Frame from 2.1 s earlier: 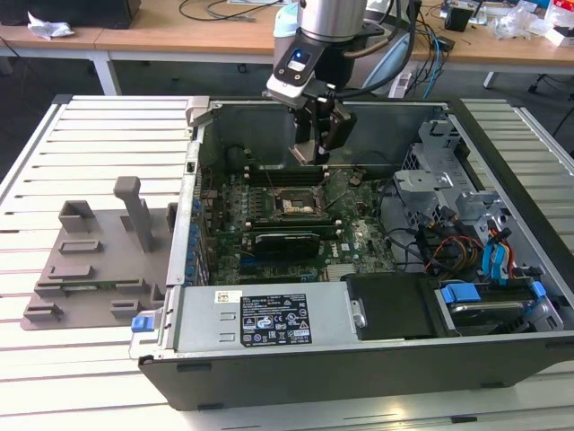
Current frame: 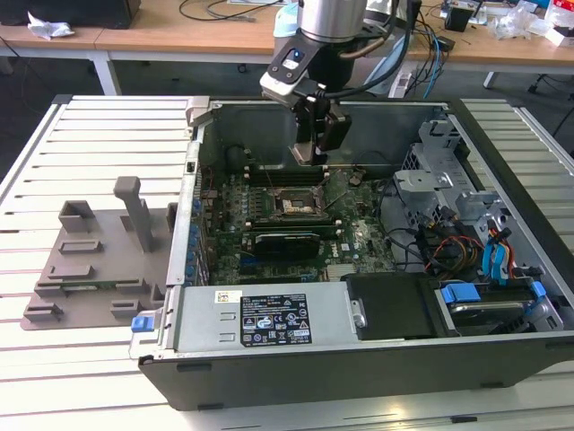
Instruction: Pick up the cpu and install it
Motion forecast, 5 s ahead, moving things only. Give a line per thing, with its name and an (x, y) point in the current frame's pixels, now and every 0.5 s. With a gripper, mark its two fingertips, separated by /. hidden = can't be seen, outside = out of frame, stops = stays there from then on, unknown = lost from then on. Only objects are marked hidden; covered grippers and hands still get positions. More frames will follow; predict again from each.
silver square CPU: (305, 153) (305, 154) (304, 155) (304, 156) (303, 157) (303, 159) (303, 161) (302, 164) (302, 166) stops
gripper: (316, 164)/(304, 146) (314, 164)/(305, 146) (313, 165)/(306, 147) (312, 165)/(306, 147) (312, 167)/(306, 149) (312, 170)/(305, 152) (311, 174)/(305, 155) (311, 176)/(304, 158) (310, 178)/(304, 160) stops

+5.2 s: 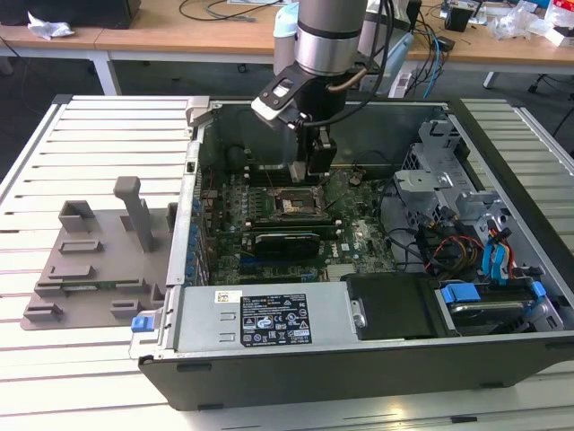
silver square CPU: (302, 171) (302, 173) (302, 175) (301, 177) (300, 180) (300, 180) (299, 182) (297, 184) (297, 186) stops
gripper: (310, 183)/(304, 164) (309, 185)/(303, 167) (309, 187)/(303, 168) (309, 189)/(303, 171) (308, 193)/(302, 174) (308, 194)/(302, 176) (303, 194)/(298, 176) (301, 196)/(297, 178) (301, 199)/(297, 181) stops

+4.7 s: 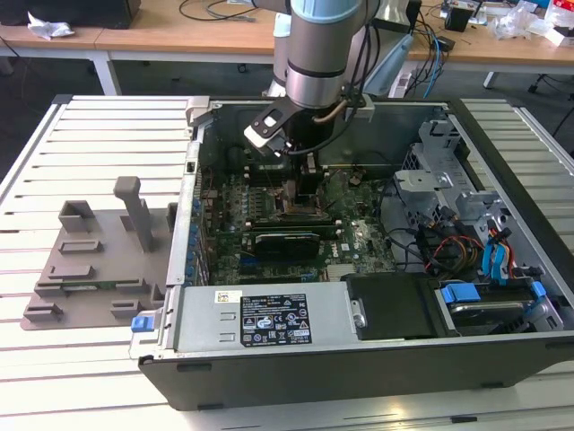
silver square CPU: (297, 189) (297, 192) (297, 194) (297, 196) (297, 198) stops
gripper: (301, 202)/(297, 184) (300, 203)/(297, 185) (300, 206)/(296, 188) (300, 211)/(296, 192) (300, 212)/(296, 194) (300, 213)/(296, 195) (300, 213)/(296, 195) (300, 214)/(296, 193) (301, 212)/(296, 191) (301, 206)/(296, 186) (299, 200)/(297, 194)

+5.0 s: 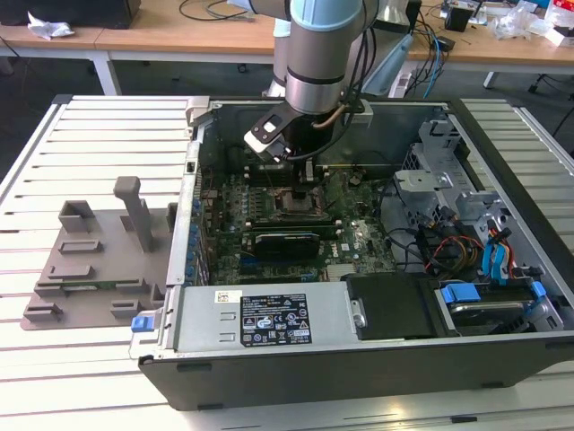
gripper: (299, 200)/(297, 194) (298, 199)/(298, 199) (299, 192)/(299, 191) (301, 171)/(301, 171) (303, 161)/(303, 161) (303, 159)/(303, 159) (303, 159)/(303, 159) (306, 159)/(306, 159) (323, 159)/(323, 159) (333, 159)/(333, 159) (339, 159)/(339, 159)

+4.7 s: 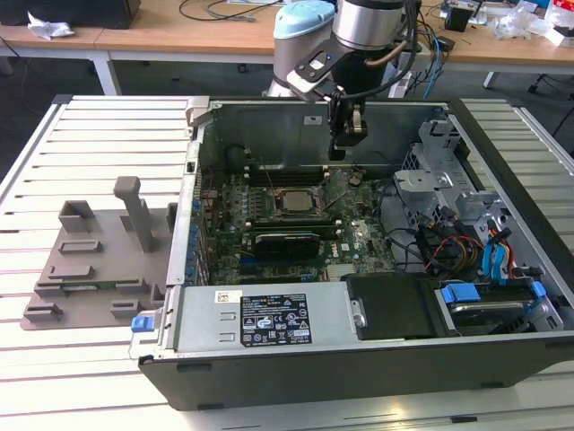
metal CPU socket retention frame: (335, 190) (335, 190) (335, 190) (335, 190) (335, 190) (335, 190) (335, 190) (329, 189) (323, 188) (315, 190) (300, 199)
gripper: (335, 159)/(335, 159) (343, 159)/(343, 159) (350, 160)/(350, 160) (357, 166)/(357, 166) (356, 173)/(356, 173) (353, 182)/(353, 182) (351, 183)/(351, 182) (344, 183)/(344, 183) (339, 183)/(339, 183) (332, 183)/(332, 183) (322, 183)/(322, 183)

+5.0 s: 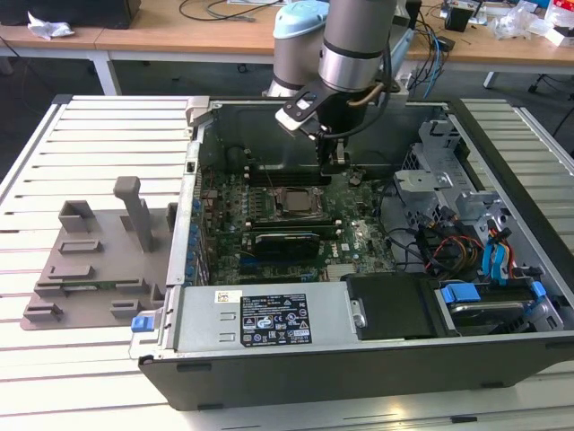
gripper: (322, 183)/(322, 183) (312, 184)/(312, 183) (304, 184)/(304, 184) (299, 185)/(299, 184) (293, 186)/(293, 186) (293, 191)/(293, 190) (289, 196)/(289, 196) (287, 200)/(287, 200) (289, 201)/(289, 201) (297, 198)/(297, 198) (299, 192)/(299, 192)

